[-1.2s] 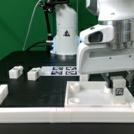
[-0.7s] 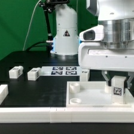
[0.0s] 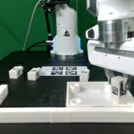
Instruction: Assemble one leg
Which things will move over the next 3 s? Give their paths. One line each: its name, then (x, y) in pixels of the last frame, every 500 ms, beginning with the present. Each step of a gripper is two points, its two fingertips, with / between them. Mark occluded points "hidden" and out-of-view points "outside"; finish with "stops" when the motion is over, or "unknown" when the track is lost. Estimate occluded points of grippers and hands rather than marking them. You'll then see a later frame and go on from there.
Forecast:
white table leg with markers: (119, 90) (120, 90) (120, 90) (120, 90) (119, 90) (115, 91) (110, 91)
white square tabletop: (97, 95) (97, 95) (97, 95) (97, 95) (97, 95) (93, 95) (90, 94)
gripper: (115, 85)/(123, 88) (110, 83)/(133, 88) (108, 85)/outside (107, 87)/(131, 84) (114, 86)/(125, 85) (113, 85)/(124, 86) (104, 85)/(115, 87)

